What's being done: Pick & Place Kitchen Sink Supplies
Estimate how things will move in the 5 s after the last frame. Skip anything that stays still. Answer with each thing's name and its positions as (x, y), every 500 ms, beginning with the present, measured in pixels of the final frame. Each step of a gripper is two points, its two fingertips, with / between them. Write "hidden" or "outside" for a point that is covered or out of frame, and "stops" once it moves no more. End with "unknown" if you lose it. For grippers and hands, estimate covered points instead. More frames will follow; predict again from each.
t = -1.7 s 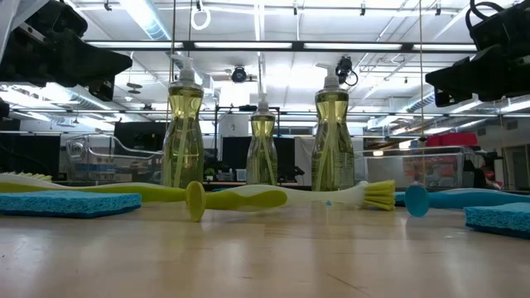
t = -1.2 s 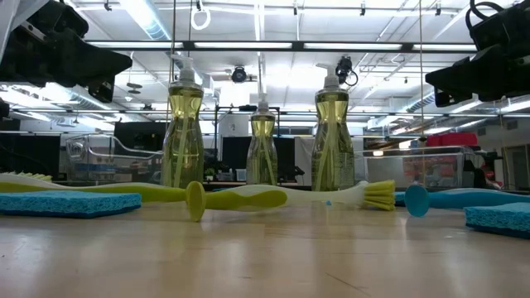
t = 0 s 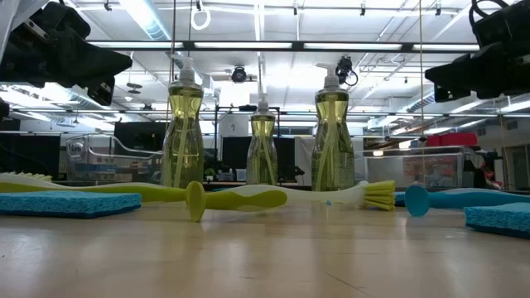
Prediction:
robot's left gripper: (131, 64)/(129, 62) (131, 64)/(129, 61) (131, 63)/(129, 61) (131, 56)/(130, 54) (131, 27)/(130, 25) outside outside outside outside outside outside
robot's right gripper: (429, 74)/(426, 76) (425, 65)/(422, 67) (425, 64)/(422, 66) (424, 59)/(422, 62) (410, 45)/(409, 48) (416, 24)/(415, 26) (414, 14)/(413, 16) outside outside outside outside

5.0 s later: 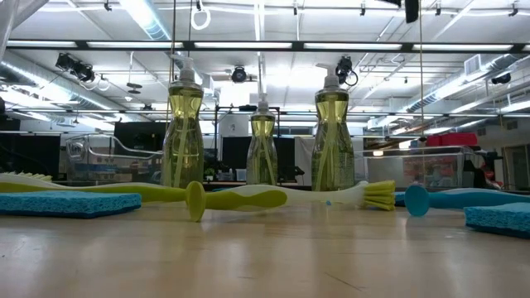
yellow soap pump bottle: (333, 141) (333, 141) (333, 141) (333, 141) (333, 141) (333, 141) (332, 141) (326, 124) (320, 86) (331, 68) (360, 84)
robot's right gripper: outside (349, 21)/(352, 30) (337, 59)/(340, 71) (323, 84)/(326, 92) (317, 84)/(321, 92) (318, 86)/(320, 90) (318, 86)/(320, 90) (312, 71)/(314, 75) (311, 30)/(314, 35) (323, 12)/(327, 16) (348, 45)/(353, 47)

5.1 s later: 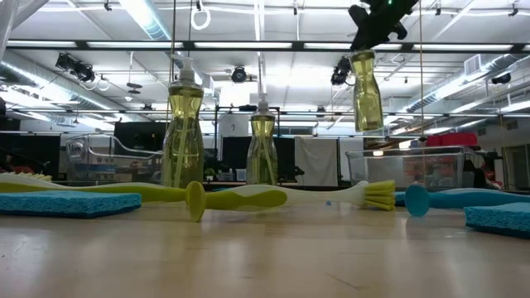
yellow soap pump bottle: (366, 87) (370, 112) (372, 130) (373, 144) (374, 146) stops
robot's right gripper: (350, 51)/(356, 52) (358, 72)/(364, 73) (359, 91)/(365, 92) (362, 105)/(368, 106) (364, 109)/(371, 110) (363, 110)/(372, 111) (360, 109)/(374, 110) (362, 78)/(377, 81) (357, 53)/(369, 59) (345, 34)/(354, 47) (337, 28)/(344, 45)

